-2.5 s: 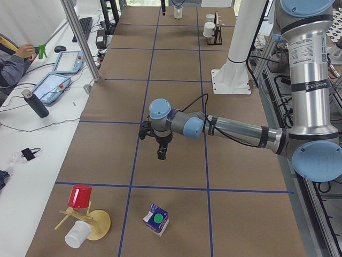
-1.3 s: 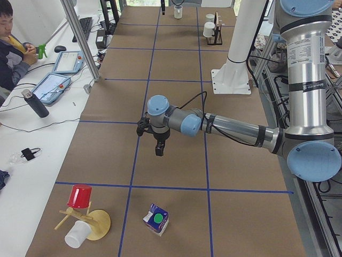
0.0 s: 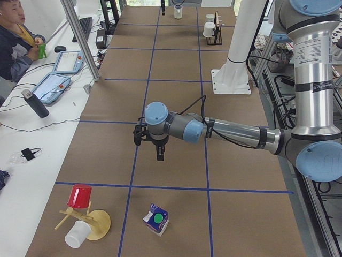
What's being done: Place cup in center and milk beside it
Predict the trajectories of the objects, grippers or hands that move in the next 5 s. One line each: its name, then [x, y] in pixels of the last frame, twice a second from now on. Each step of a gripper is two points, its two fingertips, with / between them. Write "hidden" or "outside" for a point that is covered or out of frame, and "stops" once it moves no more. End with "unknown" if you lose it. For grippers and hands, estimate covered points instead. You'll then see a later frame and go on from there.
robot's left gripper: [160, 160]/[160, 143] [156, 190]/[152, 170] [153, 213]/[146, 192] [162, 223]/[151, 203] [165, 227]/[154, 208] [159, 224]/[147, 204] [158, 224]/[145, 205] [161, 230]/[146, 213] [160, 230]/[146, 215] [157, 227]/[146, 215] [155, 226]/[145, 215]

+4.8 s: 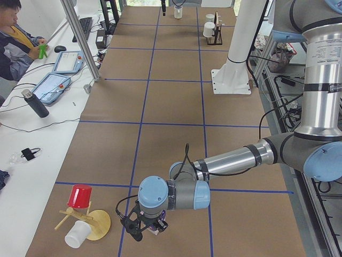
blue and white milk carton: [155, 218] [155, 218] [154, 218] [154, 217] [154, 217] [153, 217] [153, 216] [152, 214] [151, 212] [146, 202] [139, 179]
white cup: [178, 12] [178, 12] [178, 12] [178, 12] [178, 12] [178, 12] [173, 16] [167, 21] [160, 27] [163, 42] [169, 60]
robot's left gripper: [156, 226]/[146, 215] [155, 226]/[145, 214] [155, 226]/[145, 214] [155, 225]/[144, 214] [154, 225]/[144, 213] [154, 225]/[144, 213] [154, 225]/[144, 213] [154, 224]/[144, 212] [152, 220]/[142, 209] [149, 211]/[139, 200] [136, 178]/[126, 168]
robot's right gripper: [163, 16]/[163, 12] [166, 13]/[165, 9] [172, 7]/[171, 3] [176, 8]/[175, 4] [179, 9]/[177, 4] [179, 9]/[178, 6] [177, 9]/[177, 8] [169, 2]/[169, 2] [158, 14]/[158, 14] [163, 40]/[163, 40] [170, 56]/[170, 55]

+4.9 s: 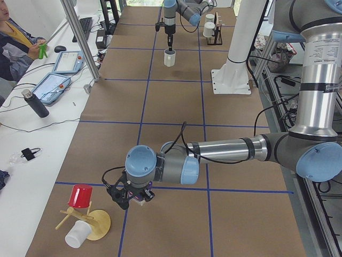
blue and white milk carton: [141, 191] [131, 136] [135, 107] [140, 90] [142, 84] [144, 77] [148, 75] [152, 75] [155, 76] stops
white cup: [169, 58] [169, 70] [168, 73] stops
robot's left gripper: [139, 188]/[129, 178] [132, 138]/[123, 130] [136, 104]/[127, 98] [146, 81]/[138, 77] [148, 70]/[140, 67] [149, 70]/[141, 67] [151, 69]/[144, 66] [157, 67]/[149, 65] [158, 69]/[150, 67] [159, 69]/[147, 64] [151, 90]/[143, 81]
robot's right gripper: [169, 53]/[170, 53] [169, 62]/[169, 62] [166, 67]/[166, 67] [161, 62]/[163, 58] [157, 39]/[160, 36] [158, 26]/[160, 23] [159, 25]/[160, 21] [159, 25]/[160, 22] [158, 24]/[160, 21] [157, 21]/[159, 17] [157, 13]/[158, 9]

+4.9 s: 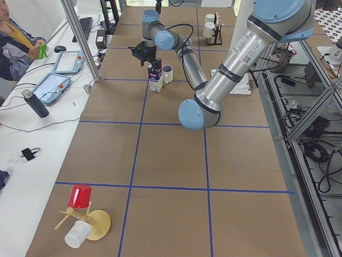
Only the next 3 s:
robot's left gripper: [152, 84]/[143, 76] [145, 113]/[144, 101] [143, 139]/[149, 125] [146, 156]/[153, 140] [147, 157]/[154, 140] [146, 159]/[152, 142] [145, 159]/[151, 143]

